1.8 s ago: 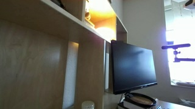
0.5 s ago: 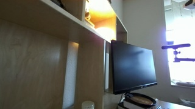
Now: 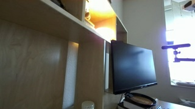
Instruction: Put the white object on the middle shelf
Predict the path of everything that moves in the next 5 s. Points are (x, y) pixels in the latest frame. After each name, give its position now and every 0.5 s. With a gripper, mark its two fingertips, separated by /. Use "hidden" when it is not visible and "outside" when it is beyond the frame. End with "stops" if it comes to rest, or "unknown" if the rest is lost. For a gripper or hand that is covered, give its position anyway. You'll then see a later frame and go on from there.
gripper: outside outside (182, 56)/outside (168, 61)/(184, 62) (172, 71)/(191, 74) (171, 77)/(190, 82) (171, 79)/(189, 84) (169, 83)/(189, 90) (163, 96)/(181, 107) (152, 107)/outside outside

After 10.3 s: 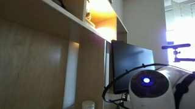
white plastic package with red logo: hidden hidden hidden hidden hidden hidden hidden (148, 97) (152, 79) (157, 62) (160, 58)
gripper: outside outside outside outside outside outside outside (140, 87)/(142, 89) (145, 69)/(147, 71) (151, 52)/(153, 54) (153, 49)/(155, 51)

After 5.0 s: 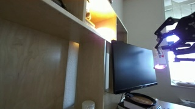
white plastic package with red logo: (160, 58) (155, 51) (149, 44) (144, 37) (138, 27) (137, 24) (137, 25) (135, 24) (132, 24) (126, 27) (122, 29)
gripper: (153, 49)/(155, 51) (153, 49)/(155, 51) (146, 39)/(147, 41) (139, 29)/(140, 30) (134, 18)/(135, 20) (133, 16)/(134, 17) (133, 17)/(134, 19) (132, 19)/(133, 21) (128, 15)/(128, 16) (122, 24)/(123, 26) (118, 22)/(119, 23)

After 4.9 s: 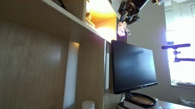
white plastic package with red logo: (123, 29) (119, 27) (112, 25) (108, 23) (108, 25) (108, 28) (108, 30) (112, 31) (115, 33) (115, 29) (115, 26)
gripper: (119, 23)/(120, 24) (116, 21)/(117, 22) (109, 18)/(110, 19) (105, 16)/(106, 18) (104, 18)/(105, 19) (103, 18)/(104, 20) (101, 14)/(105, 21) (101, 10)/(107, 22) (103, 17)/(111, 27) (104, 17)/(114, 26) (104, 14)/(113, 23)

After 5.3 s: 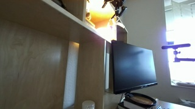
white plastic package with red logo: (115, 24) (116, 27) (117, 27) (116, 26) (112, 26) (113, 29) (117, 29) (111, 28) (103, 28) (104, 32) (105, 36)
gripper: (103, 9)/(111, 19) (102, 12)/(111, 21) (105, 15)/(115, 23) (102, 14)/(113, 22) (96, 10)/(106, 19) (100, 19)/(111, 24) (103, 21)/(114, 24) (97, 16)/(108, 23) (90, 12)/(101, 22) (88, 6)/(100, 19) (89, 6)/(100, 18)

